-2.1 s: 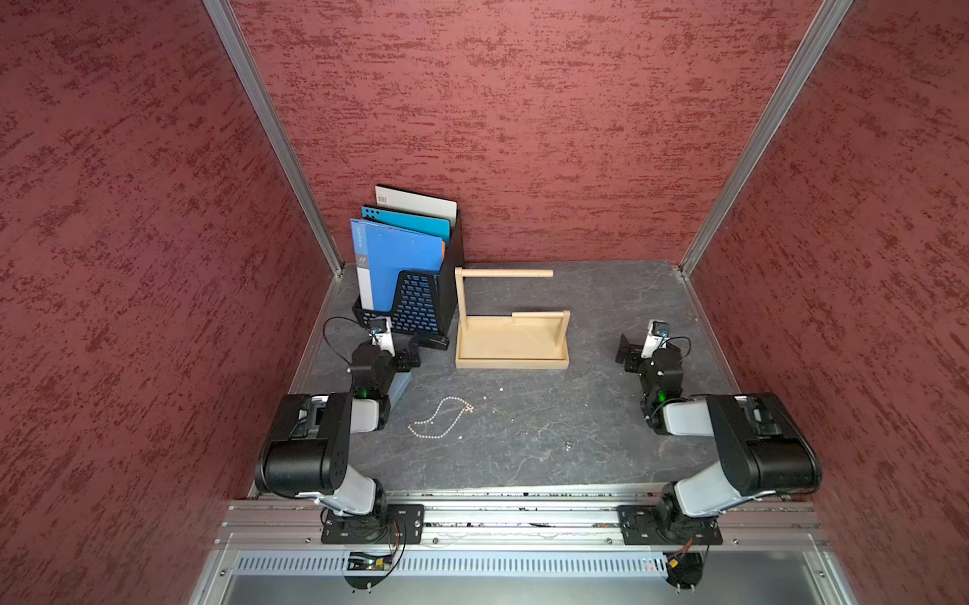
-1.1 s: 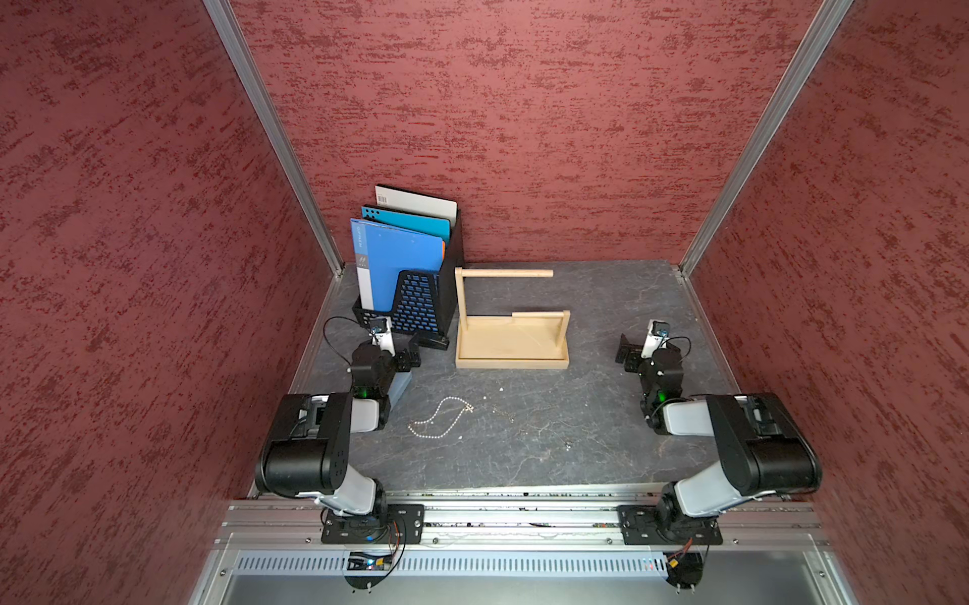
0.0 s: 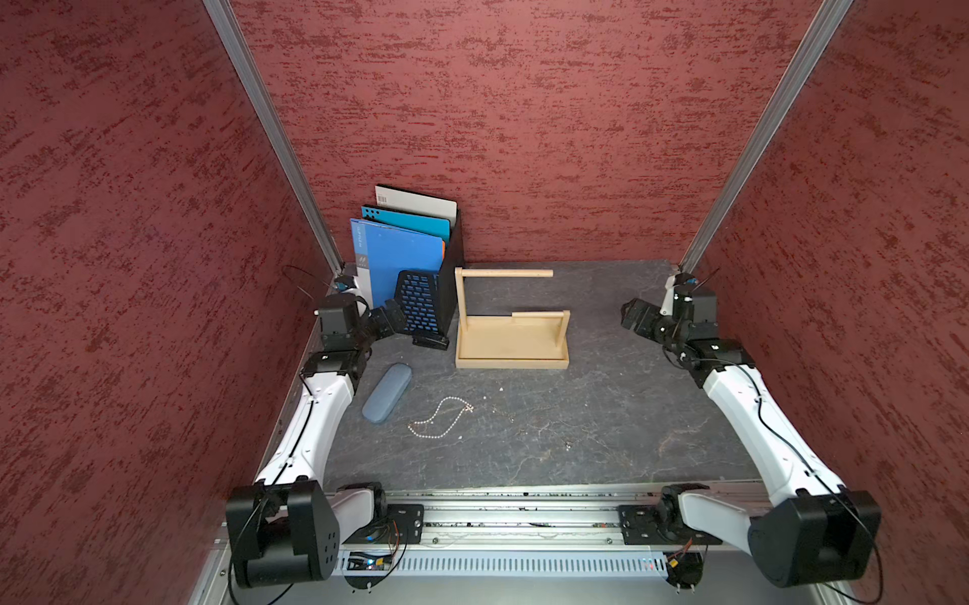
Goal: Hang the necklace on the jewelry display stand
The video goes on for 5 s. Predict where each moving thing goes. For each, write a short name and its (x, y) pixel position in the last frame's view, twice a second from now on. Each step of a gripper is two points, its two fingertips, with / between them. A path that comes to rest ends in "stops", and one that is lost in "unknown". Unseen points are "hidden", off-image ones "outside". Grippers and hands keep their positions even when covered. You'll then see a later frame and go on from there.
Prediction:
thin gold chain necklace with pendant: (545, 434) (545, 434) (545, 434) (545, 434) (545, 434) (545, 434) (546, 432) (548, 428) (551, 421) (553, 400) (553, 375)
robot's left gripper: (370, 317)/(404, 305) (476, 398)/(511, 410) (483, 392)/(517, 408) (479, 391)/(514, 403) (481, 392)/(514, 404) (484, 391)/(517, 403) (488, 381)/(522, 393) (499, 377)/(529, 387) (524, 378)/(540, 385) (535, 365)/(547, 372) (523, 337)/(536, 344)
robot's right gripper: (621, 309)/(656, 323) (546, 402)/(581, 400) (547, 420)/(559, 417) (549, 407)/(557, 405) (555, 408)/(562, 406) (562, 406)/(563, 406) (565, 391)/(566, 391) (564, 381)/(565, 381) (563, 373)/(563, 372) (560, 349)/(561, 349) (555, 321)/(555, 321)

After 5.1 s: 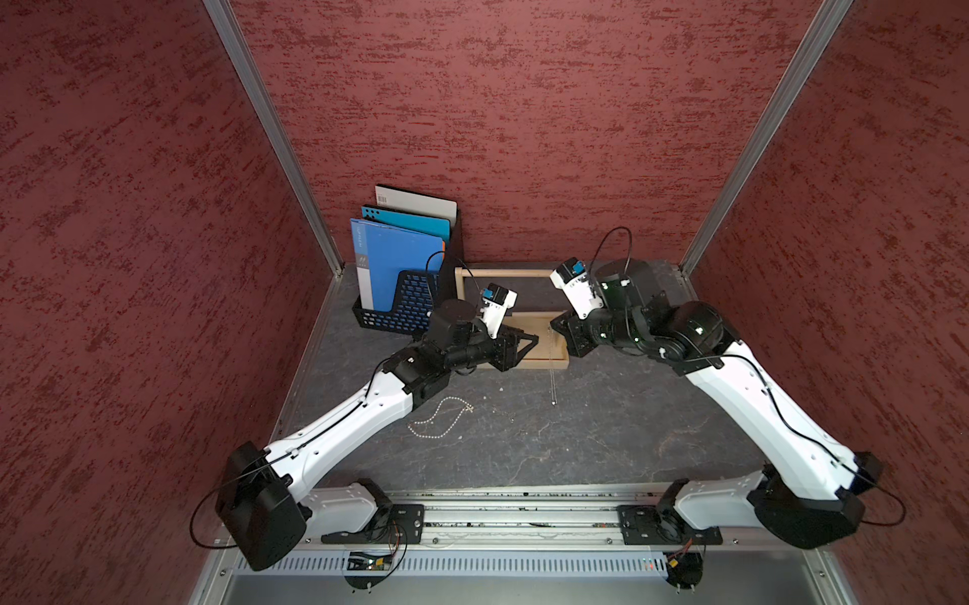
thin gold chain necklace with pendant: (553, 371) (541, 362) (544, 360) (544, 359) (544, 357) (528, 385) (528, 418) stops
robot's left gripper: (525, 333)/(537, 340) (535, 329)/(546, 336) (536, 331)/(548, 339) (536, 336)/(547, 342) (543, 332)/(544, 333) (530, 335)/(530, 335) (476, 376)/(481, 377) (478, 379)/(484, 379) (478, 377)/(485, 377) (480, 372)/(487, 373) (494, 363)/(502, 365)
robot's right gripper: (552, 325)/(552, 324) (547, 329)/(548, 328) (550, 327)/(550, 326) (548, 328)/(549, 327) (550, 328)/(550, 328) (552, 344)/(558, 342) (533, 385)/(547, 382) (539, 391)/(553, 390) (537, 389)/(553, 389) (576, 416)/(577, 416) (582, 398)/(590, 398)

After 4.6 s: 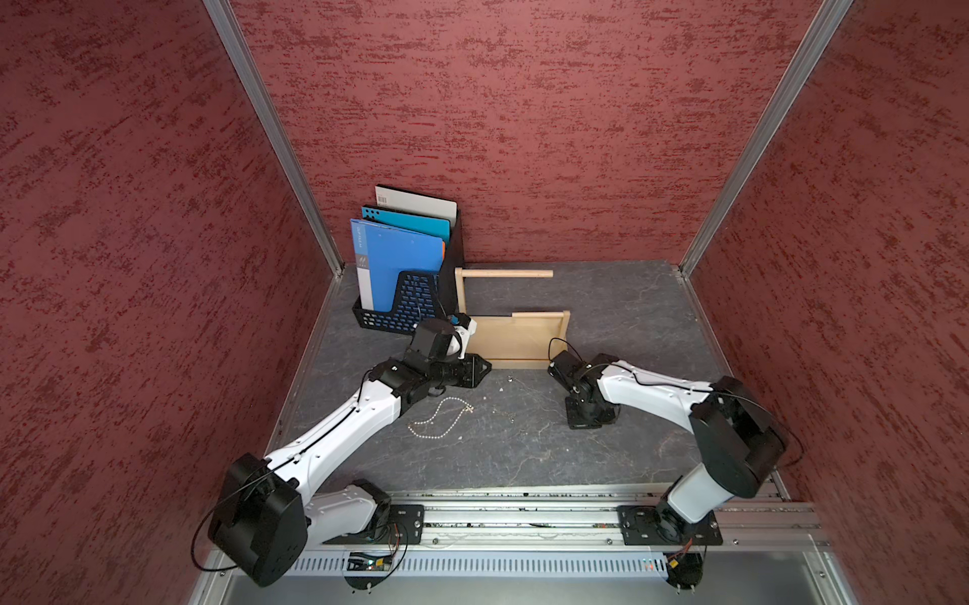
thin gold chain necklace with pendant: (528, 420) (532, 420) (533, 420) (533, 420) (539, 411) (552, 379) (561, 351) (568, 350) (554, 344) (545, 337) (526, 326)
robot's left gripper: (484, 367)/(491, 367) (498, 364)/(507, 367) (496, 376)/(506, 380) (509, 378)/(518, 384) (510, 376)/(520, 383) (537, 343)/(547, 356) (553, 322)/(562, 333) (562, 318)/(568, 324) (569, 318)/(569, 318) (547, 304)/(547, 304) (533, 293)/(533, 293)
robot's right gripper: (588, 424)/(588, 424) (568, 399)/(586, 398) (566, 410)/(582, 409) (579, 421)/(587, 421) (585, 396)/(586, 396) (584, 346)/(585, 346) (583, 310)/(584, 310) (568, 320)/(569, 319) (564, 322)/(564, 321) (562, 330)/(578, 326) (527, 319)/(535, 317)

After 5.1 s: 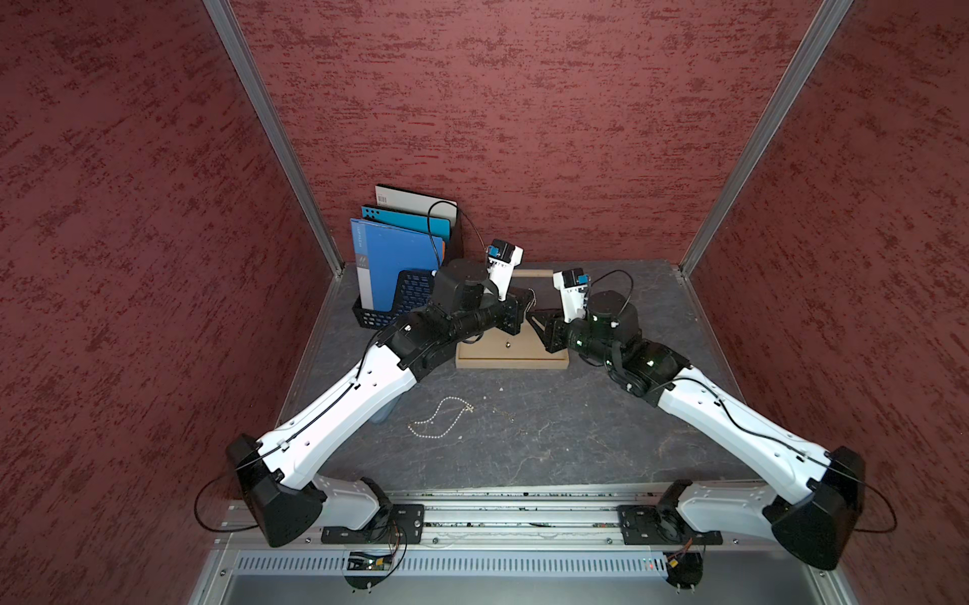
thin gold chain necklace with pendant: (522, 324) (531, 324) (535, 322) (542, 306) (546, 290) (551, 284) (543, 280) (527, 280) (499, 286) (481, 293) (479, 300)
robot's left gripper: (532, 294)/(532, 294) (530, 295)/(530, 295) (526, 296)/(526, 296) (528, 287)/(528, 287) (539, 279)/(539, 279) (551, 268)/(551, 268) (549, 264)/(549, 264) (530, 269)/(530, 269) (485, 274)/(485, 274) (477, 284)/(477, 284) (478, 290)/(478, 290)
robot's right gripper: (526, 316)/(533, 314) (526, 312)/(528, 312) (537, 296)/(537, 295) (547, 259)/(548, 259) (556, 251)/(557, 251) (563, 239)/(563, 239) (560, 238)/(561, 238) (540, 240)/(540, 240) (495, 245)/(496, 245) (488, 257)/(488, 257) (485, 257)/(491, 255)

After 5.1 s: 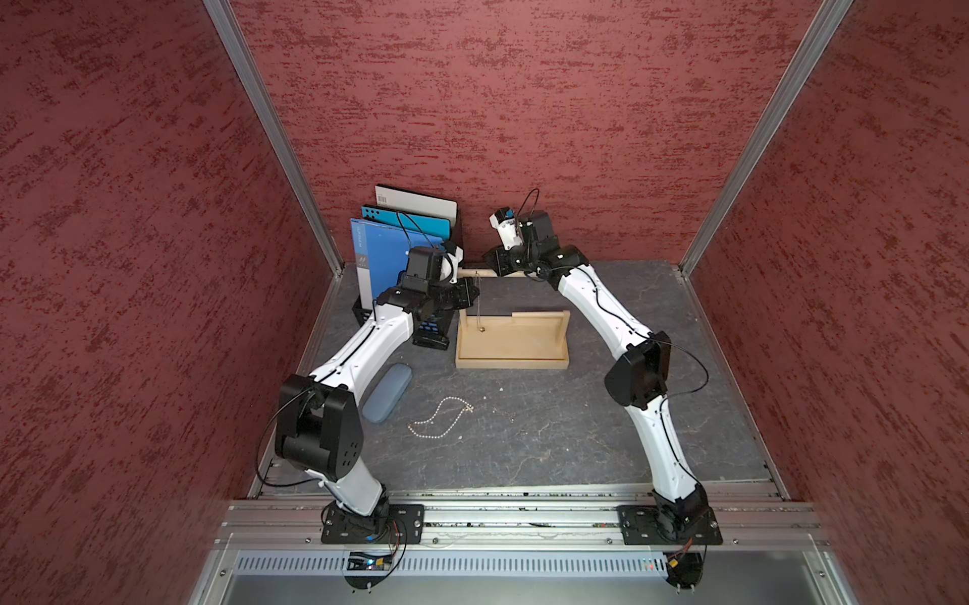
robot's left gripper: (478, 291)/(478, 291) (475, 293)/(481, 293) (470, 285)/(479, 285) (461, 279)/(471, 279) (444, 307)/(455, 307) (442, 386)/(453, 385) (467, 422)/(478, 422) (470, 423)/(481, 423) (457, 409)/(467, 407) (447, 410)/(456, 406) (450, 409)/(459, 406)
robot's right gripper: (486, 256)/(492, 254) (487, 256)/(494, 254) (491, 241)/(501, 238) (503, 235)/(514, 232) (518, 286)/(530, 283) (510, 389)/(522, 384) (498, 407)/(508, 403) (502, 411)/(507, 409) (512, 407)/(520, 404) (501, 410)/(513, 404) (502, 414)/(514, 408)

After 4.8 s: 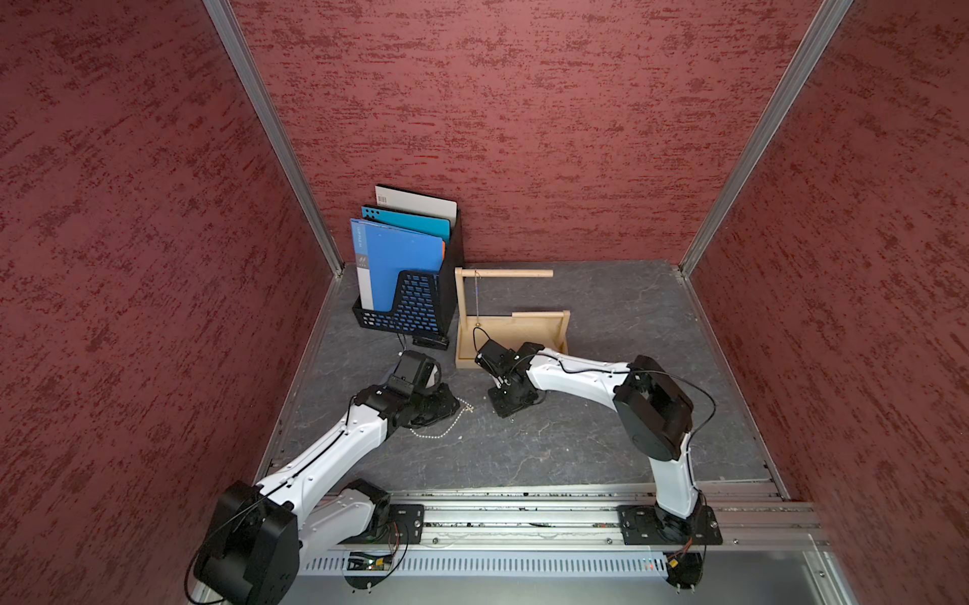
robot's right gripper: (500, 413)/(513, 407) (512, 411)/(513, 411) (533, 415)/(534, 415) (532, 403)/(536, 401) (507, 407)/(514, 403) (509, 412)/(514, 409) (513, 399)/(513, 399) (506, 394)/(515, 389) (519, 426)/(525, 422) stops

